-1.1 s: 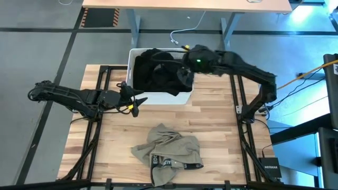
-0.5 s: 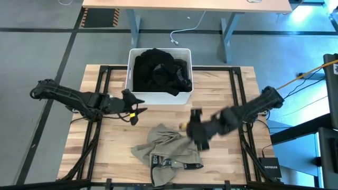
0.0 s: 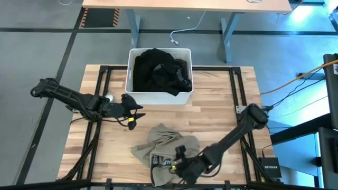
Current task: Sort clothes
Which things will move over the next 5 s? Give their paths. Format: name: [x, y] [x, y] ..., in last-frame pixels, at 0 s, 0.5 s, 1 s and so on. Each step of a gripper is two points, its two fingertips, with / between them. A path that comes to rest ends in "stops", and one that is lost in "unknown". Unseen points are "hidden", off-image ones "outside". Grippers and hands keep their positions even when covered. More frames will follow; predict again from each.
grey boxer shorts: [167, 153] [164, 136] [165, 135] [166, 129] [166, 101] [166, 73] [158, 74] [161, 75] stops
robot's left gripper: [143, 108]/[145, 114] [148, 106]/[150, 112] [148, 108]/[149, 114] [144, 108]/[145, 115] [142, 106]/[144, 113] [141, 102]/[143, 109] [135, 93]/[138, 100] [132, 91]/[136, 98] [133, 92]/[137, 99] [135, 95]/[138, 102] [131, 106]/[132, 113]
robot's right gripper: [176, 171]/[173, 160] [167, 150]/[167, 141] [168, 144]/[168, 143] [167, 142]/[168, 140] [165, 117]/[166, 115] [176, 46]/[178, 45] [160, 53]/[161, 51] [157, 77]/[157, 76] [154, 77]/[157, 71] [157, 69]/[161, 60] [179, 96]/[180, 86]

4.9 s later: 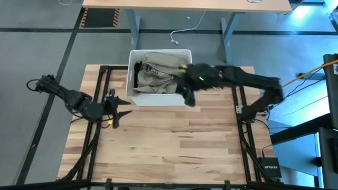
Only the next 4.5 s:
robot's left gripper: [132, 103]/[133, 110] [131, 109]/[131, 113] [131, 112]/[131, 114] [129, 109]/[129, 109] [130, 108]/[130, 108] stops
robot's right gripper: [175, 92]/[177, 81] [192, 110]/[191, 100] [199, 110]/[199, 109] [204, 110]/[204, 110] [204, 114]/[204, 114] [203, 111]/[203, 110] [208, 111]/[208, 110] stops

